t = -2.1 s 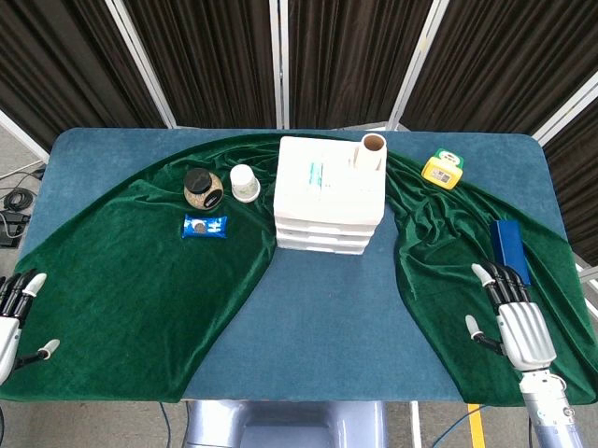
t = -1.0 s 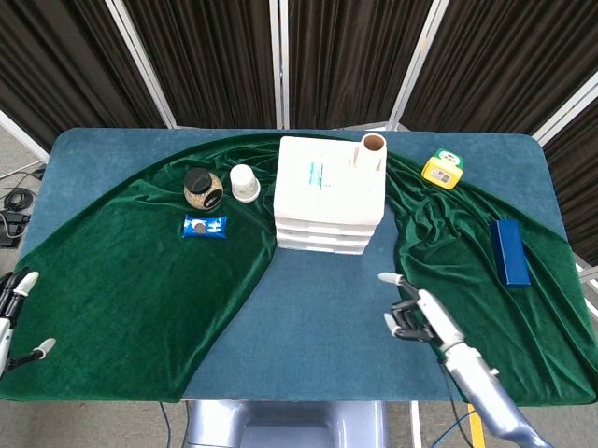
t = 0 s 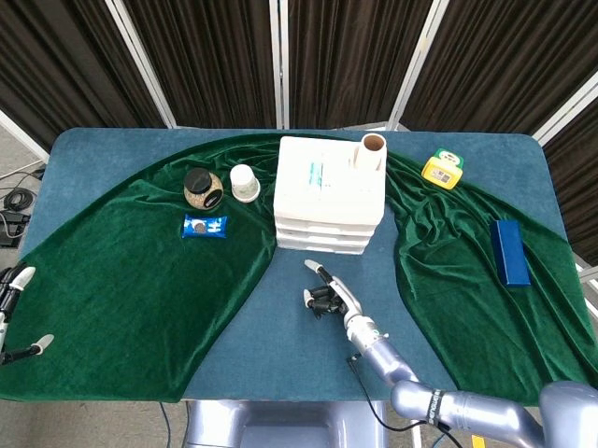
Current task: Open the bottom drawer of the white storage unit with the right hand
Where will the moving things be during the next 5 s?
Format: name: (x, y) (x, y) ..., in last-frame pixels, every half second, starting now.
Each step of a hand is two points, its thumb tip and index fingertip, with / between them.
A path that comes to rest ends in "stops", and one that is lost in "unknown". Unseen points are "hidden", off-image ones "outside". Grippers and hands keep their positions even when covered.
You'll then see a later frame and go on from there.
white storage unit: (329, 195) (329, 195) (329, 195) (328, 195) (324, 198) (322, 205) stops
clear plastic drawer with stationery: (324, 215) (324, 215) (324, 215) (323, 216) (319, 221) (318, 229) stops
cardboard tube: (370, 152) (370, 152) (370, 152) (370, 152) (368, 155) (364, 161) stops
left robot hand: (52, 336)/(35, 268) (55, 335)/(39, 267) (57, 335)/(41, 267) (58, 334)/(42, 266) (58, 335)/(43, 267) (58, 336)/(43, 268) stops
right robot hand: (306, 291)/(306, 261) (309, 279)/(313, 251) (308, 275)/(312, 249) (306, 272)/(309, 249) (304, 277)/(302, 254) (305, 287)/(303, 262) (311, 293)/(312, 265) (329, 292)/(331, 259) (340, 292)/(333, 265) (346, 288)/(351, 262) (343, 287)/(348, 262)

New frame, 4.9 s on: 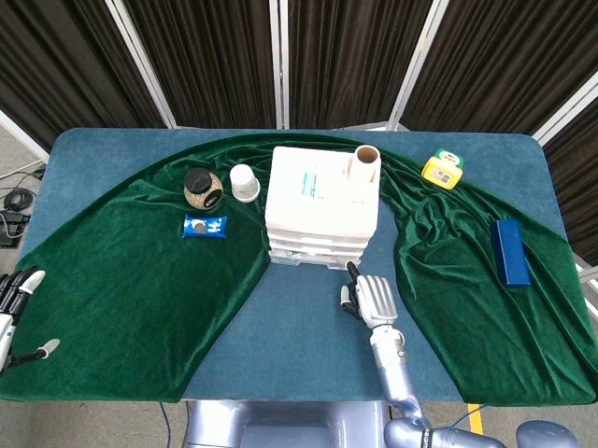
clear plastic drawer with stationery: (317, 230) (317, 230) (317, 231) (316, 239) (316, 252) (317, 256) (317, 255) (317, 255) (317, 255) (317, 264) (317, 265)
right robot hand: (344, 287)/(349, 261) (342, 287)/(346, 262) (338, 286)/(339, 264) (335, 286)/(327, 271) (340, 293)/(330, 283) (349, 301)/(339, 290) (346, 301)/(337, 285) (344, 300)/(335, 281) (345, 301)/(335, 284) (346, 304)/(335, 295) (348, 302)/(342, 269)

